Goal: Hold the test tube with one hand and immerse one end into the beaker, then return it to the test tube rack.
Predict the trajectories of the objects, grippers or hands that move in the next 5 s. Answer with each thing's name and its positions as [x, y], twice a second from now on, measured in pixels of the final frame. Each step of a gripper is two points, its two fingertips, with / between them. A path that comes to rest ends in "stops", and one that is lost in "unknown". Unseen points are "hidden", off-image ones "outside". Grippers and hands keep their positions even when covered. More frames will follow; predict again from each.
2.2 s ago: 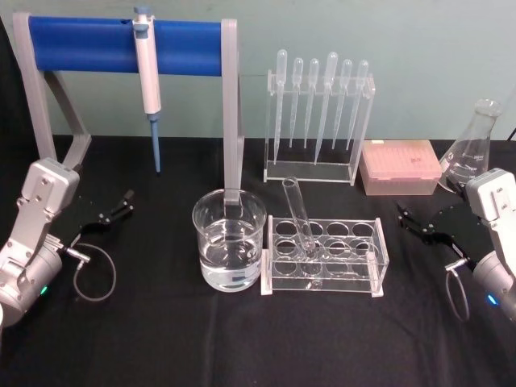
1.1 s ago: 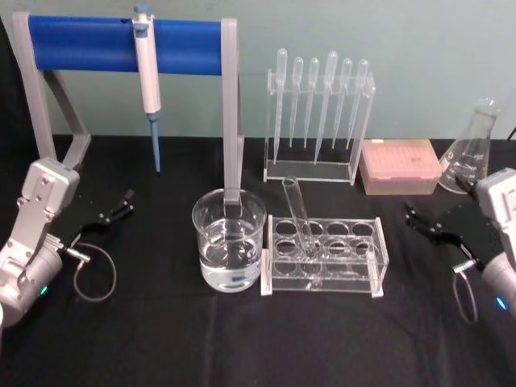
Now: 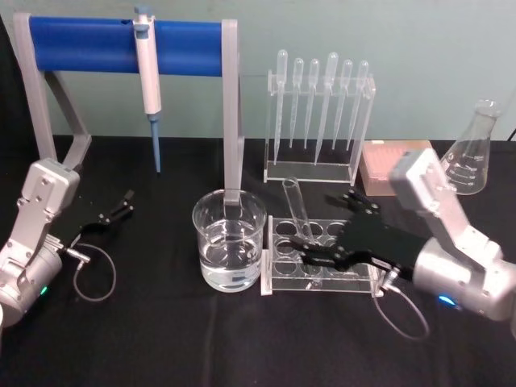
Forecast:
glass test tube: [303, 233] [303, 233] [303, 233] [311, 217] [323, 188] [328, 176] stops
robot's right gripper: [295, 243]/[327, 200] [277, 233]/[308, 194] [279, 222]/[296, 202] [292, 205]/[300, 196] [314, 163]/[324, 155] [313, 157]/[324, 149] stops

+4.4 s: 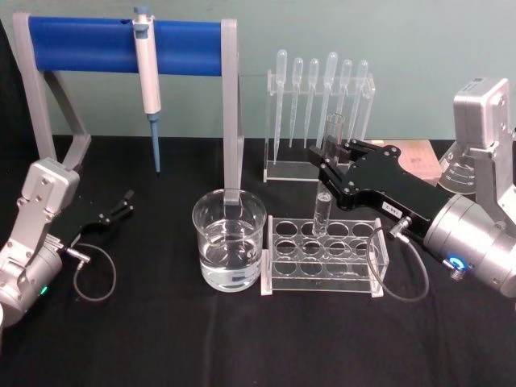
glass test tube: [327, 176] [327, 176] [327, 176] [327, 176] [327, 176] [327, 176] [304, 160] [257, 152] [236, 187] [234, 212] [234, 209]
robot's right gripper: [314, 156]/[324, 148] [314, 156]/[324, 148] [314, 156]/[324, 148] [314, 156]/[324, 148] [314, 156]/[324, 148] [314, 156]/[324, 148] [302, 143]/[312, 134] [232, 119]/[242, 110] [218, 176]/[227, 167] [219, 197]/[228, 189] [219, 193]/[228, 184]

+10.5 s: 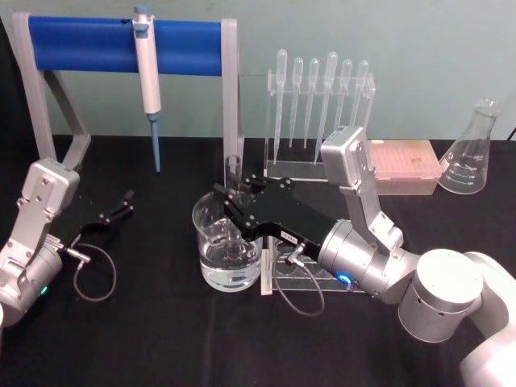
glass test tube: [234, 208] [234, 208] [234, 208] [234, 208] [234, 208] [234, 208] [234, 208] [234, 208] [234, 207] [235, 188] [255, 139]
robot's right gripper: [219, 193]/[228, 184] [219, 193]/[228, 184] [219, 193]/[228, 184] [219, 193]/[228, 184] [219, 193]/[228, 184] [219, 193]/[228, 184] [219, 193]/[228, 184] [219, 193]/[228, 184] [219, 193]/[228, 184] [219, 172]/[229, 163] [237, 101]/[248, 91]

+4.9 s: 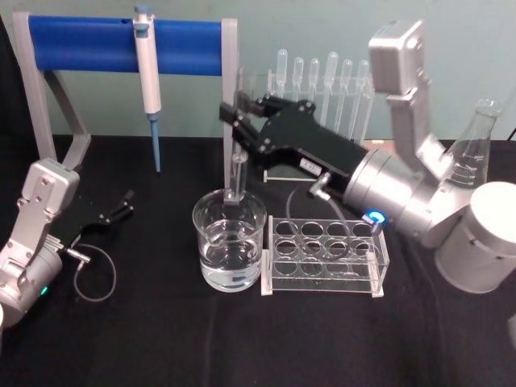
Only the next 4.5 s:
glass test tube: [241, 135] [308, 153] [330, 176] [323, 196] [317, 211] [310, 225] [307, 228] stops
robot's right gripper: [225, 113]/[236, 104] [315, 115]/[327, 106] [318, 161]/[329, 154] [306, 178]/[317, 171] [303, 191]/[313, 183] [294, 206]/[303, 198] [290, 227]/[314, 207] [338, 235]/[385, 204] [413, 216]/[467, 200] [415, 224]/[468, 209]

